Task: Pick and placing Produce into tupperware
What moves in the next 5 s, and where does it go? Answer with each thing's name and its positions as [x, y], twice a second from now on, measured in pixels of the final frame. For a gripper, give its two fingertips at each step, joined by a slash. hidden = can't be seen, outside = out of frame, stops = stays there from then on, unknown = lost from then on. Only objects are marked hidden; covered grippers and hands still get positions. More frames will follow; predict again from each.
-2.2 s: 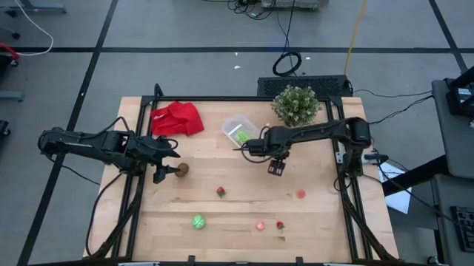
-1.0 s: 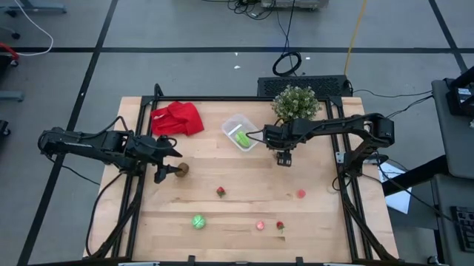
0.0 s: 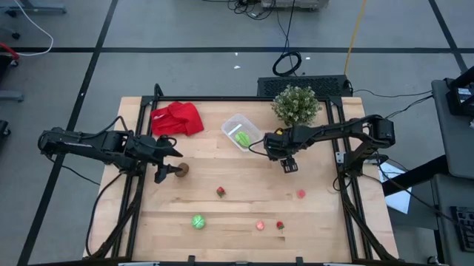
robot's right gripper: [282, 160]/[280, 149] [279, 156]/[276, 145] [278, 158]/[276, 147] [278, 160]/[276, 149] [276, 159]/[274, 148] [276, 157]/[275, 150] [275, 156]/[275, 151] [269, 152]/[268, 146] [254, 143]/[253, 137] [238, 134]/[237, 128] [234, 126]/[234, 120]

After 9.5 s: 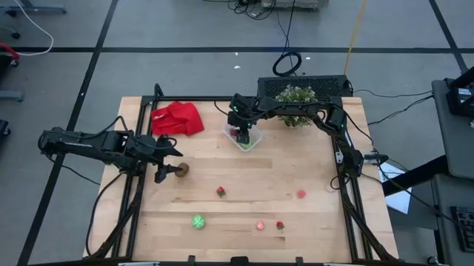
robot's left gripper: [183, 156]/[183, 170] [183, 156]/[183, 170] [183, 156]/[183, 170] [183, 156]/[183, 170] [183, 156]/[183, 169] [183, 156]/[183, 169] [190, 164]/[190, 176] [190, 169]/[191, 181] [178, 158]/[185, 168] [177, 157]/[185, 166] [174, 161]/[182, 169]
robot's right gripper: [235, 134]/[235, 127] [235, 135]/[235, 127] [235, 135]/[236, 126] [238, 136]/[238, 127] [242, 173]/[240, 163] [255, 188]/[254, 178] [266, 186]/[266, 176] [267, 177]/[266, 167] [264, 168]/[263, 158] [257, 153]/[257, 143] [253, 143]/[254, 132]

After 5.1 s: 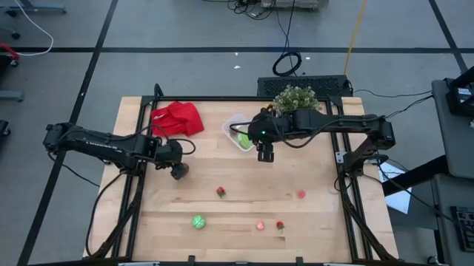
robot's left gripper: [174, 161]/[182, 169] [177, 164]/[185, 172] [179, 164]/[185, 173] [178, 163]/[185, 173] [177, 164]/[185, 172] [177, 163]/[185, 171] [175, 165]/[184, 173] [176, 167]/[185, 175] [179, 167]/[186, 174] [180, 168]/[187, 175] [185, 165]/[192, 172]

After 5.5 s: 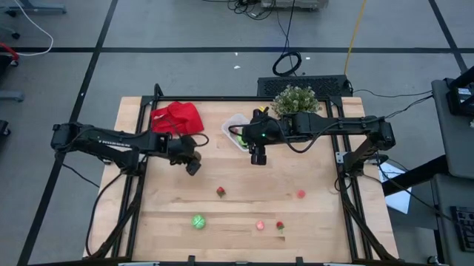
brown kiwi: [195, 157] [205, 138] [222, 124] [236, 121] [238, 119] [239, 119] [239, 119] [240, 120] stops
robot's left gripper: [193, 157]/[200, 163] [204, 138]/[210, 144] [221, 122]/[227, 129] [234, 120]/[240, 128] [235, 120]/[241, 127] [236, 118]/[242, 125] stops
robot's right gripper: [243, 145]/[243, 133] [236, 135]/[237, 123] [235, 131]/[237, 119] [248, 116]/[251, 103] [246, 117]/[249, 103] [246, 117]/[249, 103] [246, 117]/[249, 104] stops

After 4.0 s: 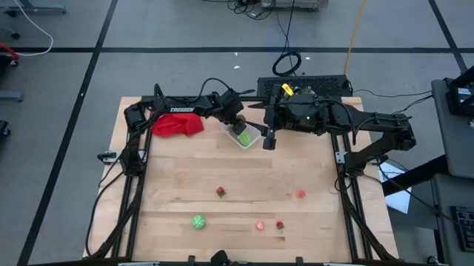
robot's left gripper: [237, 120]/[243, 127] [236, 120]/[243, 127] [238, 118]/[245, 126] [233, 124]/[240, 133] [216, 131]/[223, 142] [197, 150]/[205, 161] [191, 165]/[199, 177] [185, 187]/[194, 198] [191, 207]/[200, 217] [191, 213]/[200, 223] [190, 216]/[200, 226]
robot's right gripper: [246, 121]/[248, 107] [246, 121]/[248, 107] [246, 121]/[248, 107] [246, 122]/[249, 108] [250, 125]/[252, 112] [249, 134]/[251, 120] stops

